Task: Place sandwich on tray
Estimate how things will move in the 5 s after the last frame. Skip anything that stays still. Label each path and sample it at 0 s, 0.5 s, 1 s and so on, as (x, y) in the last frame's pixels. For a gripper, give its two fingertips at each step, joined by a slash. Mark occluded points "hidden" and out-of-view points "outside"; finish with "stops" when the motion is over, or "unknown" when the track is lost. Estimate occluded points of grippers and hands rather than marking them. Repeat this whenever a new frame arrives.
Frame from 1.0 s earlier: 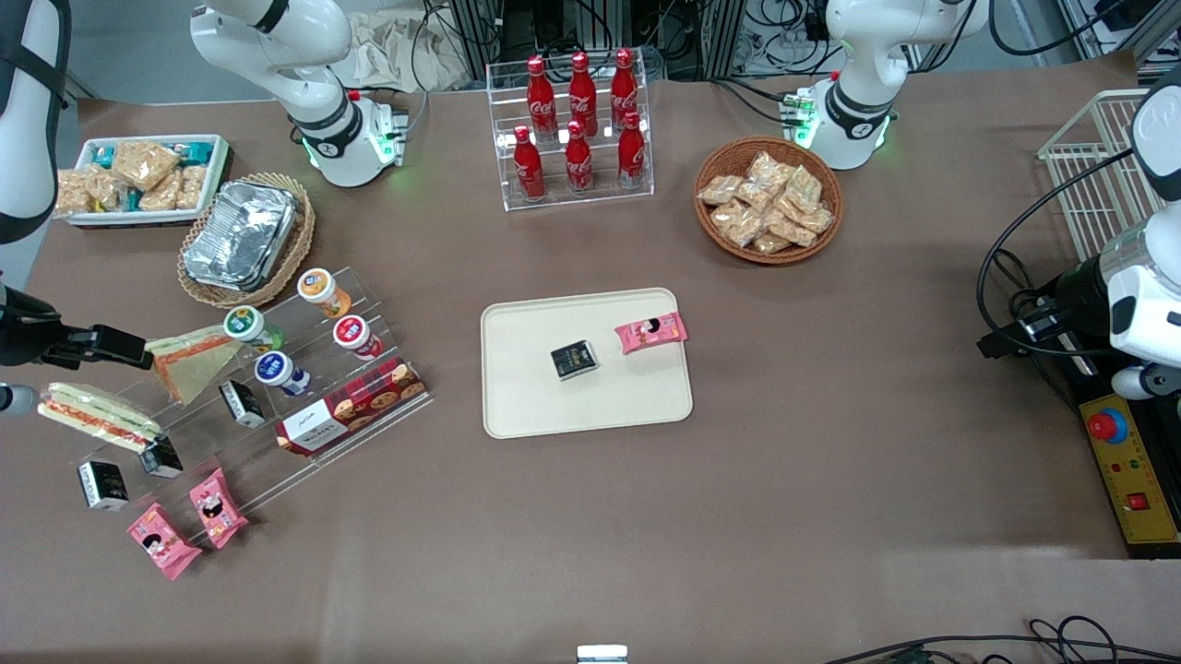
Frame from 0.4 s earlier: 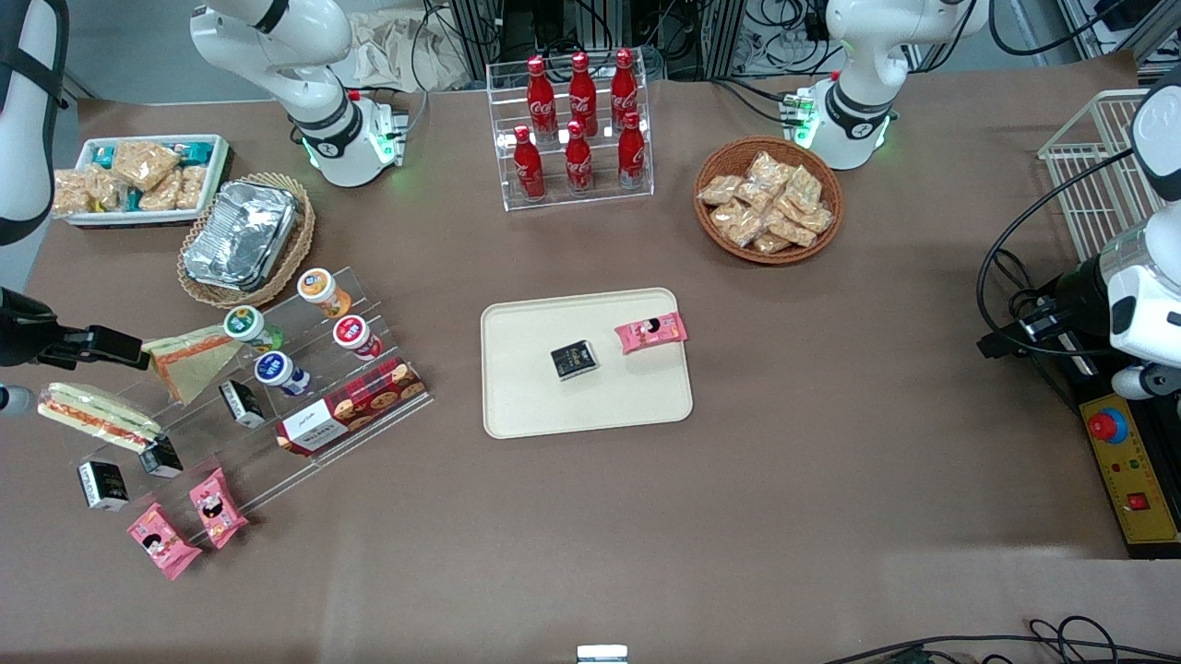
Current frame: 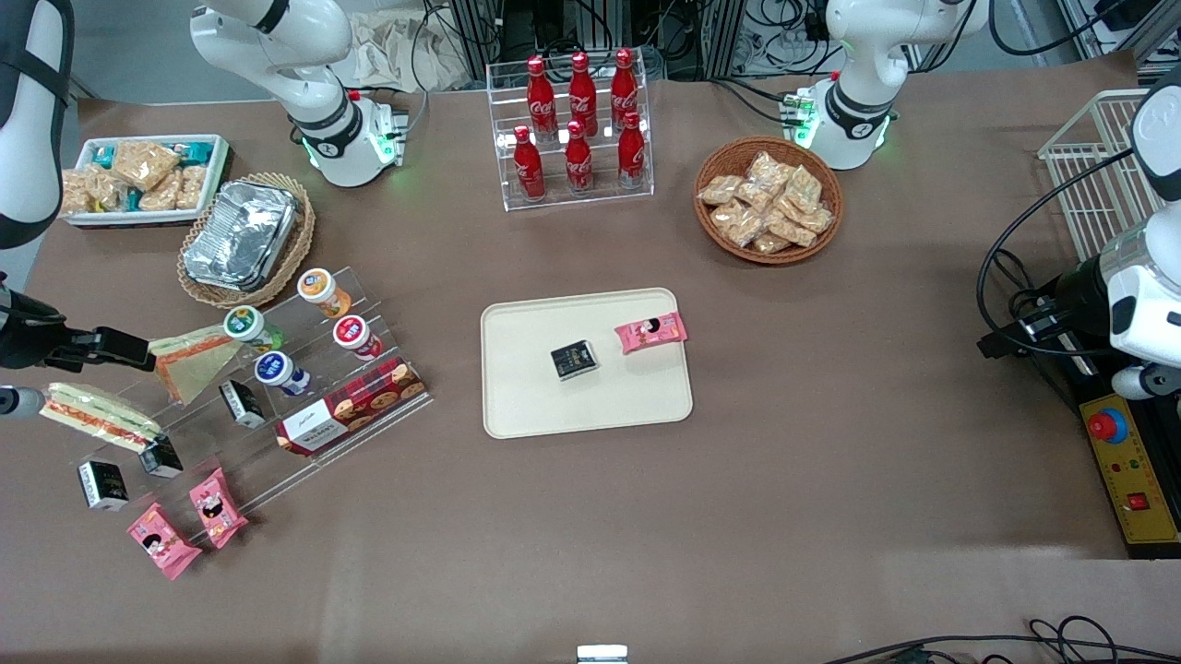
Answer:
wrapped triangular sandwich: (98, 415) (98, 415) (98, 415) (98, 415) (98, 415) (94, 416) (82, 418) (70, 421) (122, 423) (339, 432) (511, 428)
gripper: (87, 364)/(152, 363) (59, 381)/(124, 354) (28, 416)/(84, 373) (22, 438)/(71, 388) (31, 445)/(77, 396) (60, 438)/(100, 394) (78, 428)/(92, 412) (43, 438)/(48, 433) (80, 436)/(80, 436) (305, 444)/(305, 444) (483, 448)/(483, 448)

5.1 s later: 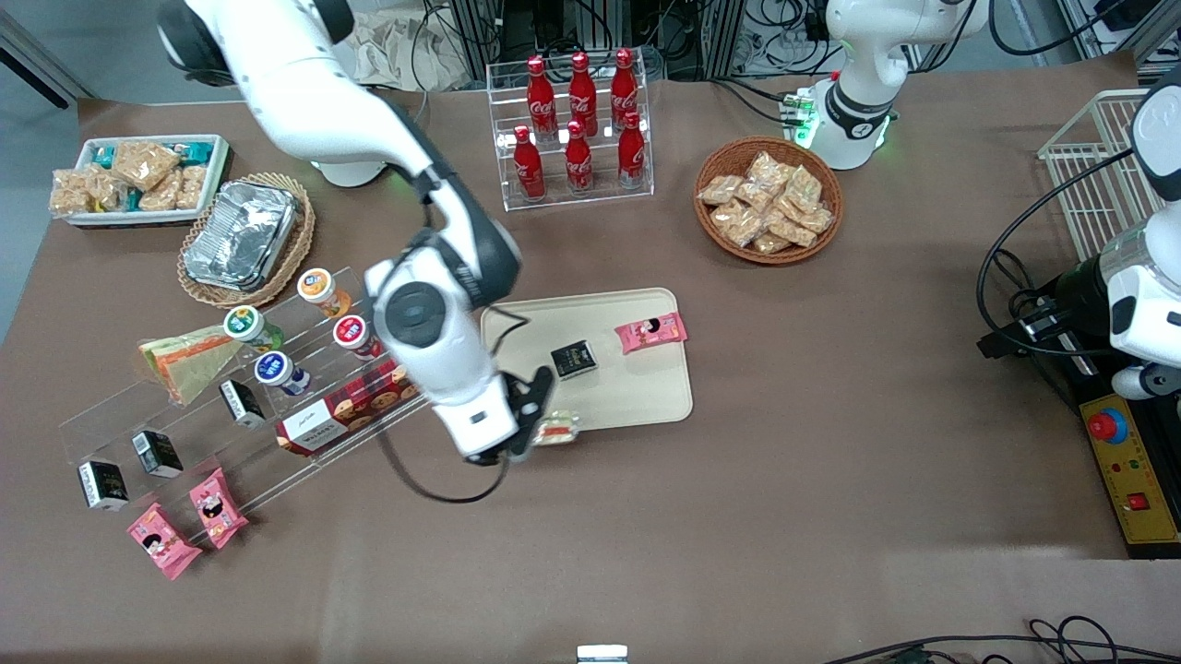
wrapped triangular sandwich: (541, 428) (564, 411) (571, 403) (578, 396) stops
gripper: (505, 444)/(505, 444) (548, 426)/(548, 426) (559, 425)/(559, 425) (570, 408)/(570, 408) (570, 416)/(575, 393) (569, 420)/(578, 377) (561, 401)/(574, 355) (521, 390)/(543, 341) (422, 377)/(475, 335) (313, 359)/(382, 349) (181, 390)/(251, 381)

